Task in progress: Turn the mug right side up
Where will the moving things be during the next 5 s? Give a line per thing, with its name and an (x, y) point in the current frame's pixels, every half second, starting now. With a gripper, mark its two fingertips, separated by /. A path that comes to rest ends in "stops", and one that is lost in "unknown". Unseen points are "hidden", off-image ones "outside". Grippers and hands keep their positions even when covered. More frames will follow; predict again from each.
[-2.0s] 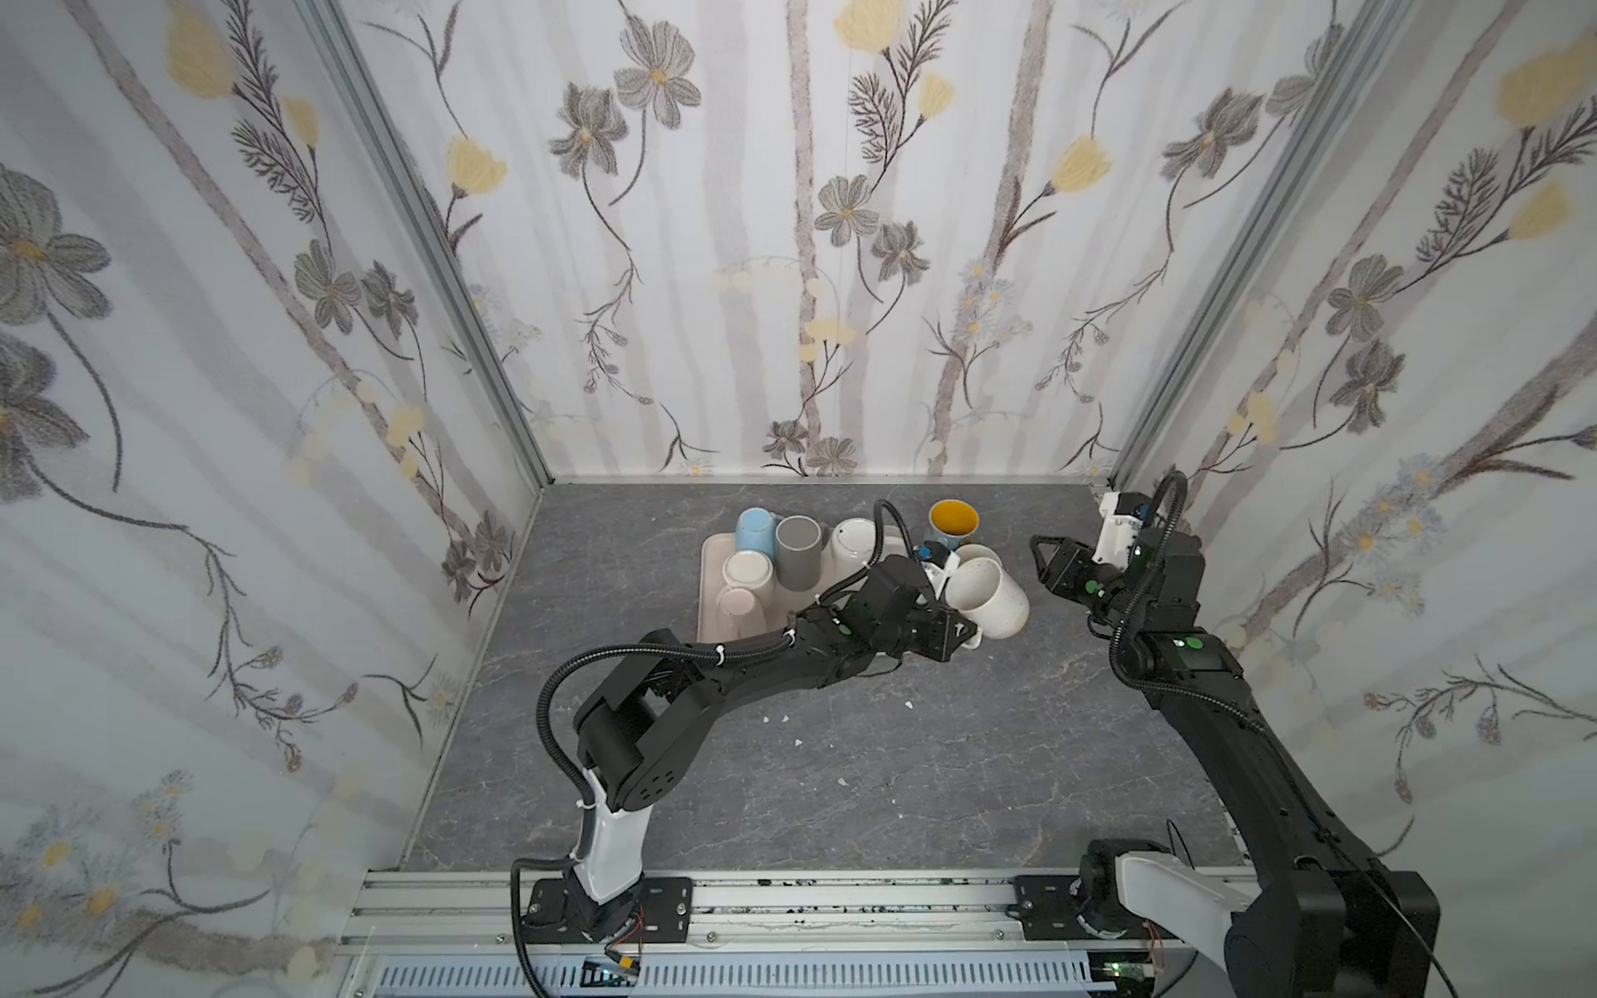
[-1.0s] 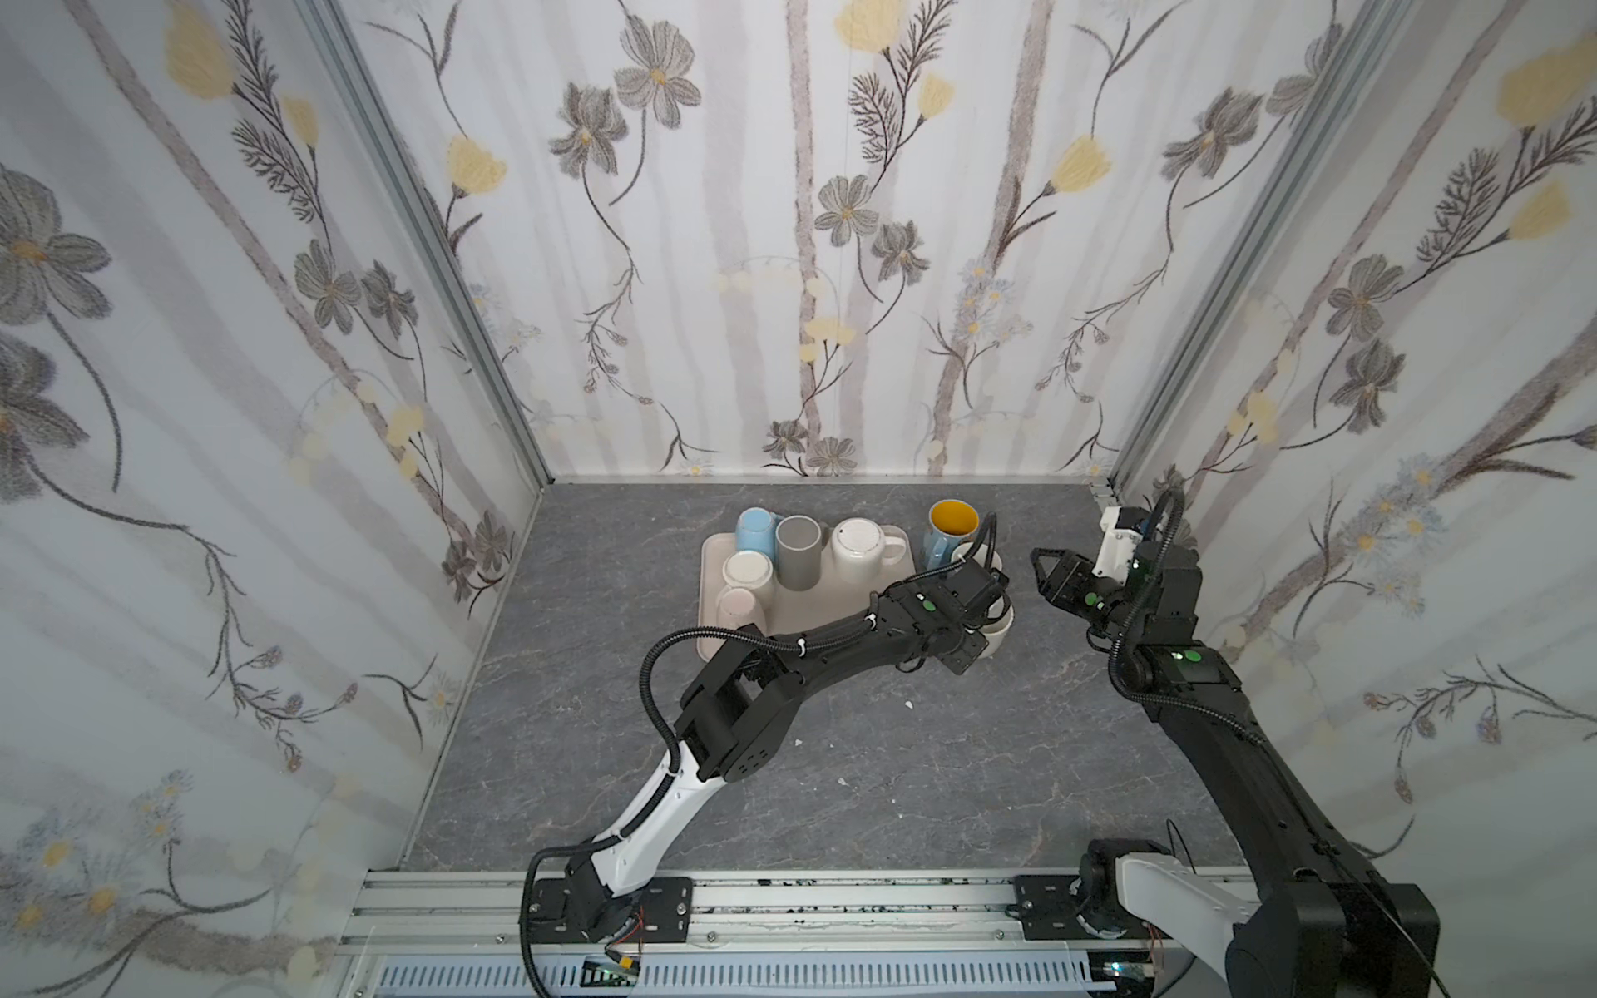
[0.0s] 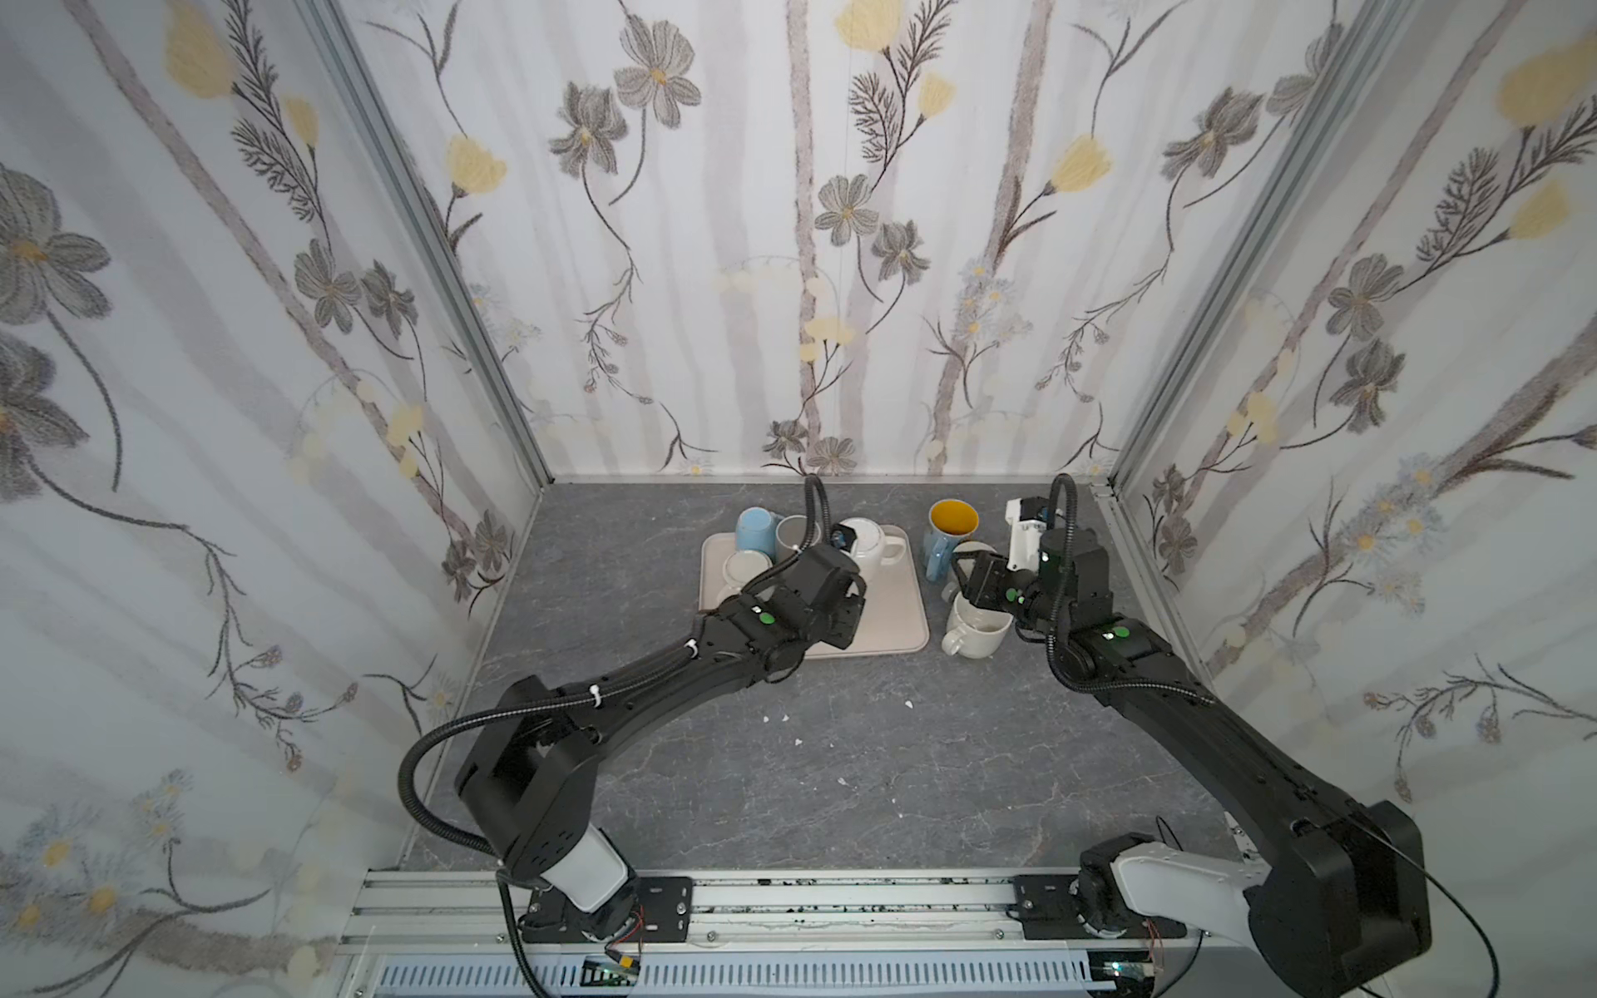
pink mug: hidden hidden hidden (756, 613) (773, 609) (791, 606) (797, 602) (813, 590) (830, 561) (827, 542) (828, 532)
left gripper: (836, 606)/(856, 619) (797, 607)/(811, 622) (757, 608)/(766, 625) (735, 613)/(740, 630) (739, 622)/(743, 639) (744, 631)/(746, 649) (742, 627)/(742, 644) (751, 621)/(754, 635) (782, 615)/(789, 628) (790, 589)/(808, 602) (809, 576)/(830, 586)
right gripper: (951, 559)/(958, 579) (872, 592)/(879, 611) (793, 624)/(799, 644) (754, 640)/(759, 659) (772, 631)/(780, 648) (791, 621)/(801, 636) (795, 622)/(805, 635) (820, 611)/(827, 623) (848, 587)/(853, 597) (848, 570)/(848, 580) (849, 561)/(847, 571)

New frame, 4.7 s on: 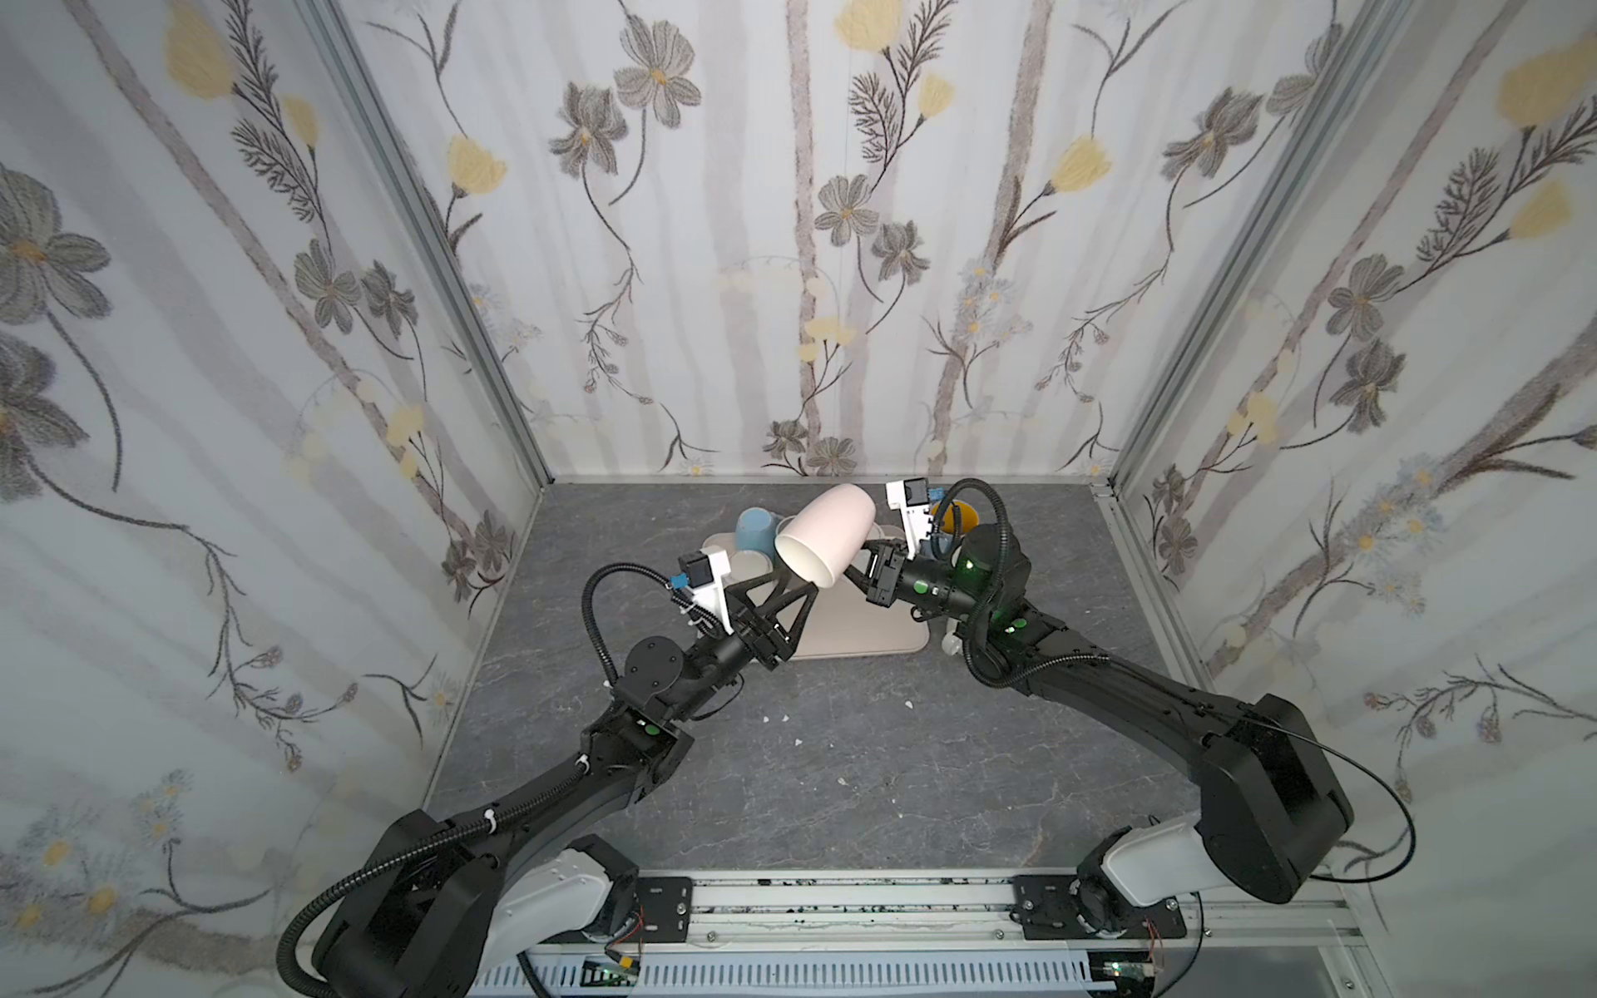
pink mug: (826, 534) (829, 531) (834, 526) (840, 527) (866, 546) (967, 619) (1005, 652) (1000, 659) (1006, 660) stops
left gripper: (794, 579)/(816, 591) (819, 574)/(840, 583) (831, 567)/(847, 573) (835, 566)/(847, 571) (858, 582)/(868, 588) (944, 647)/(952, 656) (977, 676)/(986, 686) (976, 680)/(986, 690) (975, 676)/(986, 687) (952, 659)/(965, 671) (852, 631)/(865, 645)
right gripper: (848, 564)/(846, 574) (850, 559)/(848, 569) (854, 552)/(847, 565) (867, 549)/(861, 564) (899, 548)/(900, 563) (988, 541)/(993, 558) (1025, 543)/(1031, 560) (1027, 549)/(1033, 566) (1025, 552)/(1031, 570) (1010, 554)/(1018, 572) (943, 576)/(949, 596)

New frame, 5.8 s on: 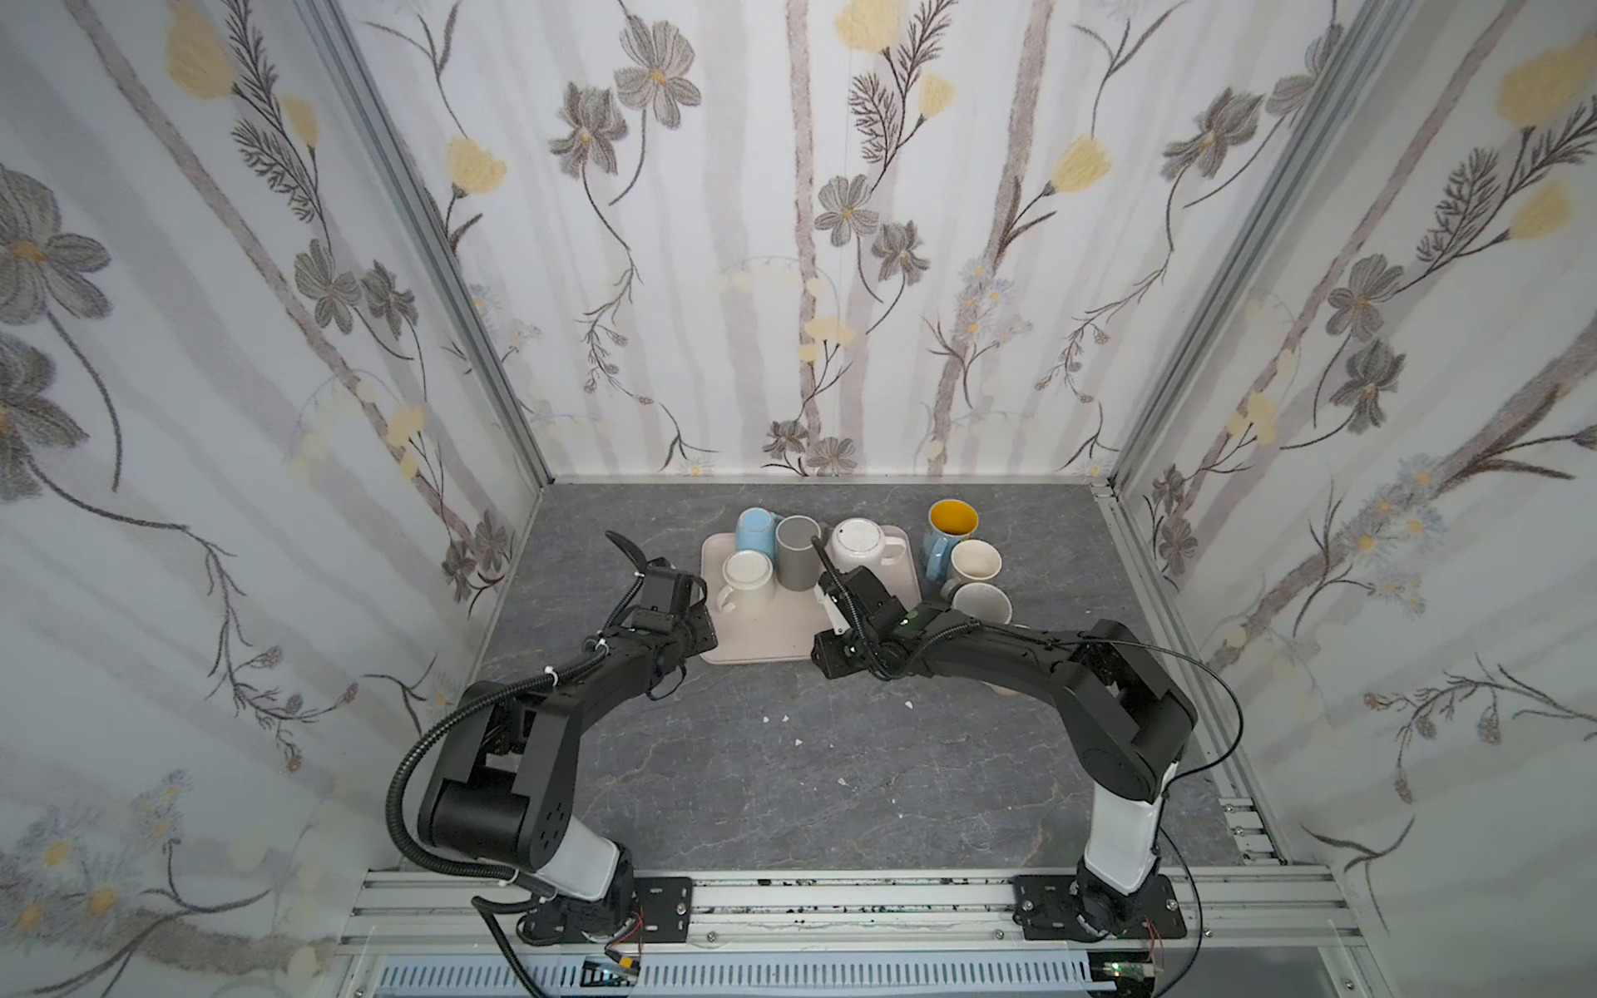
cream mug with red interior: (746, 581) (746, 581) (732, 584) (692, 591) (643, 600) (628, 603) (626, 604) (631, 599) (650, 599) (700, 589) (735, 580)
wide white mug: (861, 549) (861, 549) (845, 547) (802, 544) (746, 539) (722, 535) stops
beige tray: (811, 596) (811, 596) (795, 598) (756, 600) (708, 601) (693, 601) stops
light blue mug: (756, 536) (756, 536) (740, 539) (698, 546) (643, 555) (622, 558) stops
grey mug: (798, 551) (798, 551) (783, 553) (741, 556) (688, 558) (669, 557) stops
left gripper: (699, 616)/(711, 634) (711, 606)/(720, 619) (701, 607)/(707, 619) (664, 614)/(670, 626) (618, 621)/(627, 634) (603, 621)/(615, 636) (612, 617)/(625, 632) (618, 614)/(628, 629) (643, 618)/(653, 631) (694, 607)/(705, 621) (737, 588)/(748, 600)
right gripper: (816, 641)/(816, 661) (818, 637)/(818, 657) (836, 621)/(836, 641) (845, 606)/(846, 625) (826, 588)/(828, 606) (788, 556)/(789, 573) (788, 588)/(788, 606) (791, 594)/(791, 611) (793, 600)/(793, 615) (800, 608)/(799, 623) (804, 612)/(802, 626)

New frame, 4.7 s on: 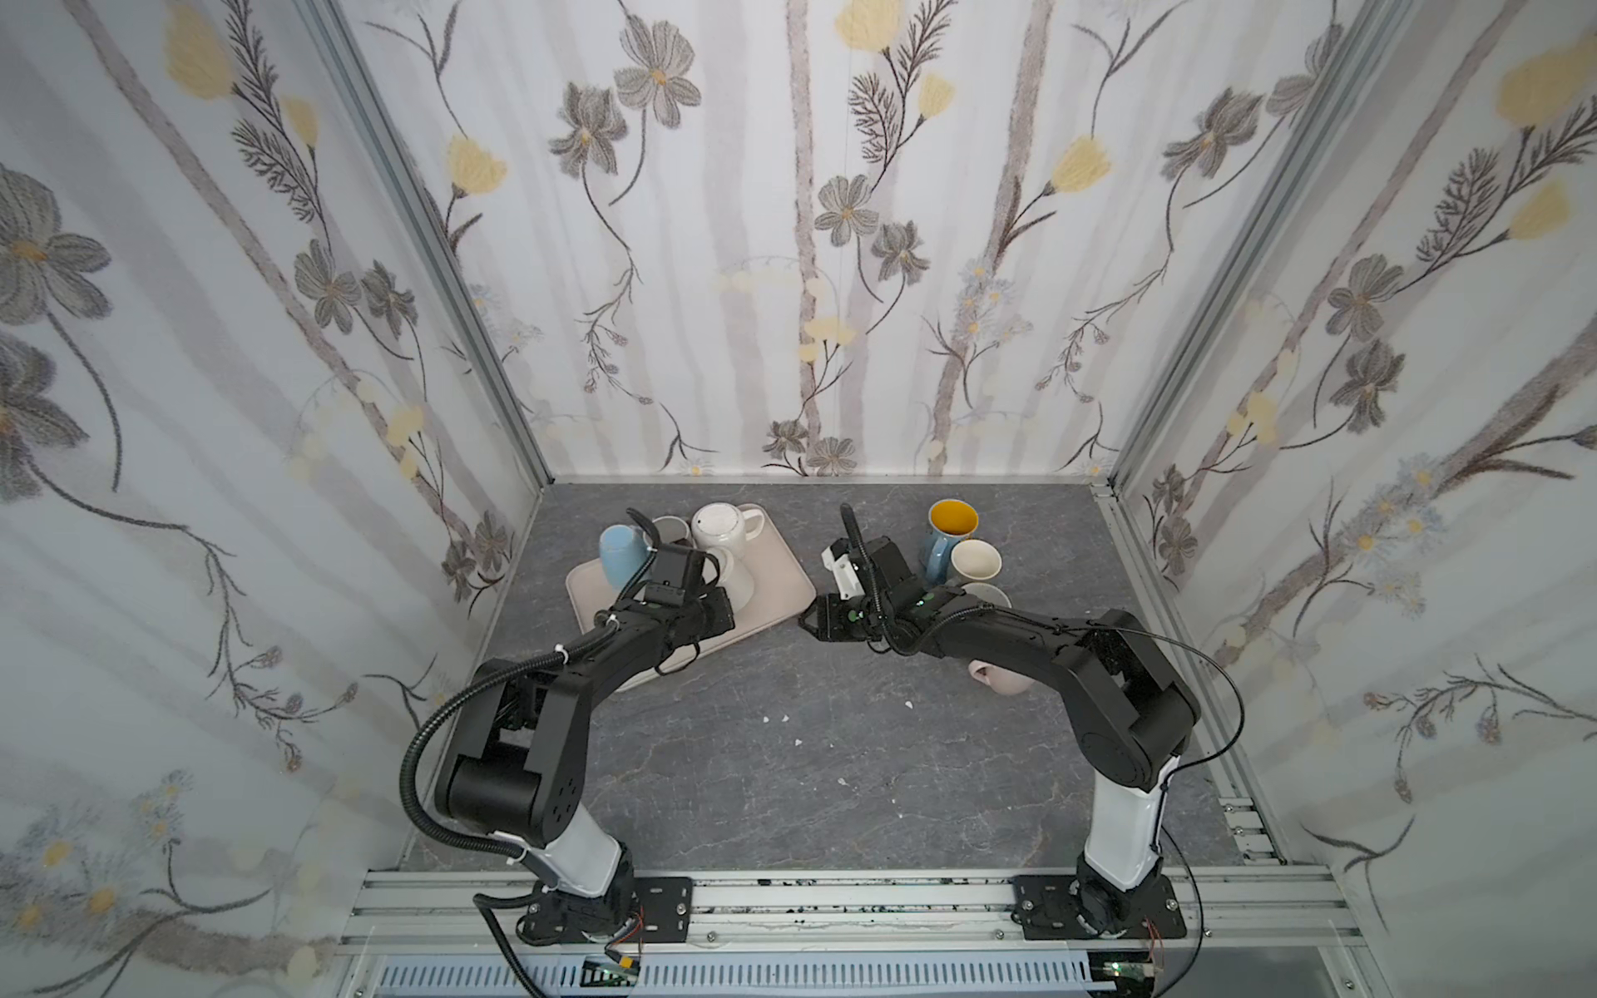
cream mug with red interior: (724, 584) (740, 579) (749, 576) (751, 576) (754, 576) (767, 565) (784, 527) (794, 514) (809, 510) (856, 511) (903, 529)
left gripper: (716, 601)/(729, 616) (743, 585)/(754, 597) (757, 579)/(770, 588) (757, 587)/(769, 596) (757, 596)/(767, 606) (770, 587)/(777, 594) (786, 559)/(794, 565) (792, 553)/(802, 561) (791, 549)/(802, 560) (781, 551)/(789, 566) (769, 559)/(776, 574)
right gripper: (803, 611)/(801, 626) (805, 612)/(802, 626) (806, 614)/(803, 626) (815, 611)/(813, 624) (826, 607)/(823, 619) (819, 577)/(817, 590) (810, 552)/(810, 564) (802, 545)/(807, 557) (818, 540)/(820, 550) (863, 534)/(861, 546) (881, 549)/(888, 559)

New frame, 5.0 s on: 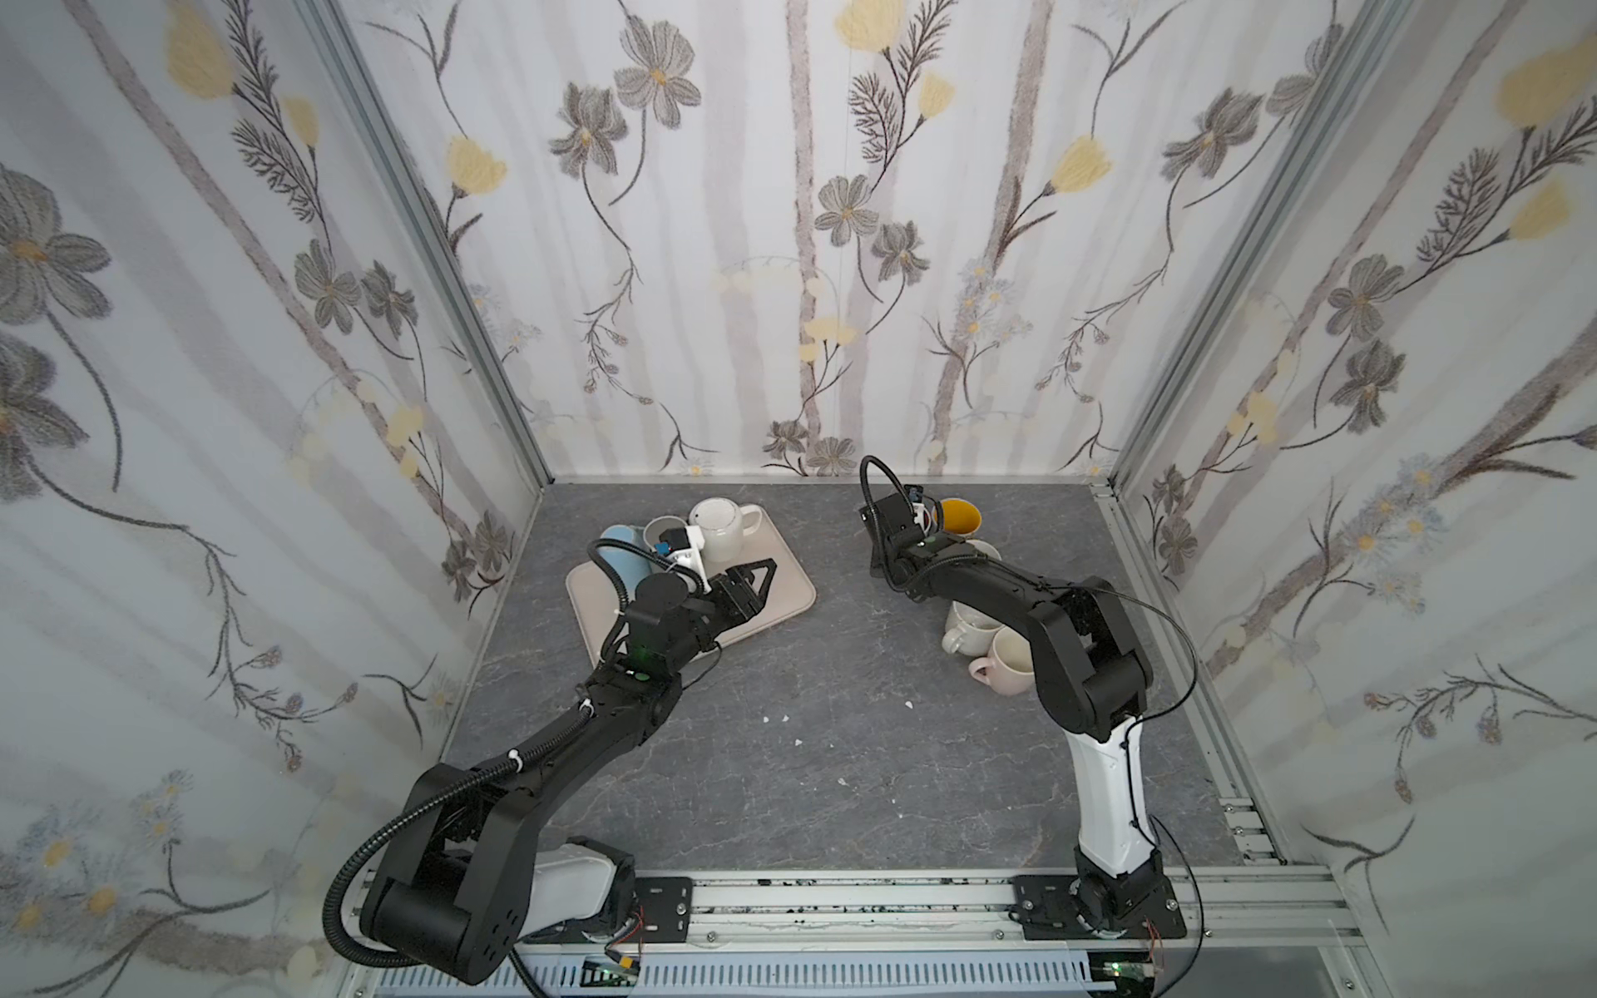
wide white mug: (719, 529) (719, 529) (719, 529) (719, 529) (719, 529) (729, 542) (745, 564) (759, 584) stops
left gripper: (769, 559)/(776, 574) (765, 560)/(773, 573) (736, 549)/(746, 565) (684, 510)/(696, 539) (716, 470)/(729, 493) (728, 478)/(742, 494) (744, 514)/(760, 524) (759, 527)/(776, 534) (747, 522)/(764, 531) (729, 556)/(744, 572) (715, 590)/(727, 612)
right gripper: (881, 549)/(888, 559) (878, 551)/(888, 564) (877, 549)/(887, 563) (869, 542)/(875, 561) (846, 548)/(848, 570) (834, 553)/(835, 575) (830, 556)/(830, 576) (812, 541)/(812, 555) (791, 560)/(791, 572) (780, 571)/(780, 585) (772, 578)/(775, 592)

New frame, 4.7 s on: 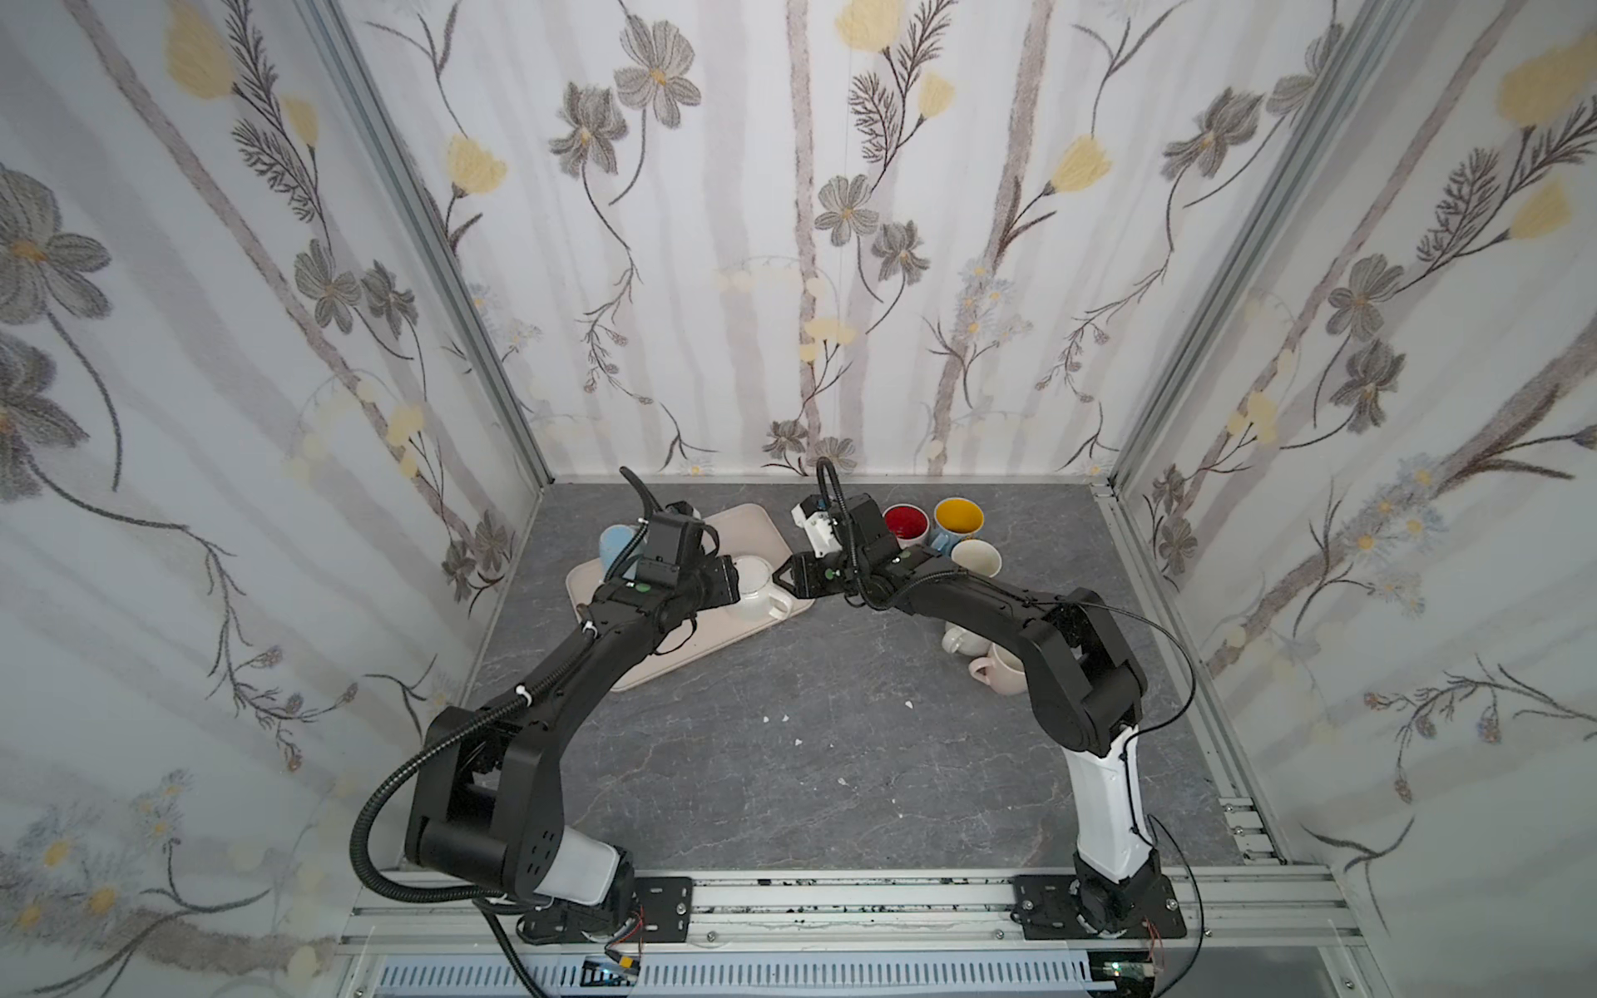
wide white mug: (751, 586) (747, 582) (741, 576) (731, 572) (738, 549) (758, 515) (769, 499) (769, 497) (785, 499) (826, 515) (868, 531)
left gripper: (724, 571)/(736, 591) (710, 600)/(723, 623) (700, 619)/(712, 644) (699, 621)/(711, 644) (704, 618)/(713, 635) (726, 583)/(735, 595) (745, 549)/(756, 558) (761, 530)/(773, 537) (789, 527)/(799, 535) (828, 544)/(839, 552) (867, 560)/(879, 570)
right gripper: (776, 571)/(776, 586) (770, 582)/(775, 595) (760, 590)/(769, 603) (749, 591)/(759, 602) (757, 571)/(763, 581) (776, 541)/(778, 551) (786, 528)/(786, 538) (791, 527)/(791, 540) (819, 526)/(819, 543) (871, 531)/(873, 549) (923, 536)/(927, 555)

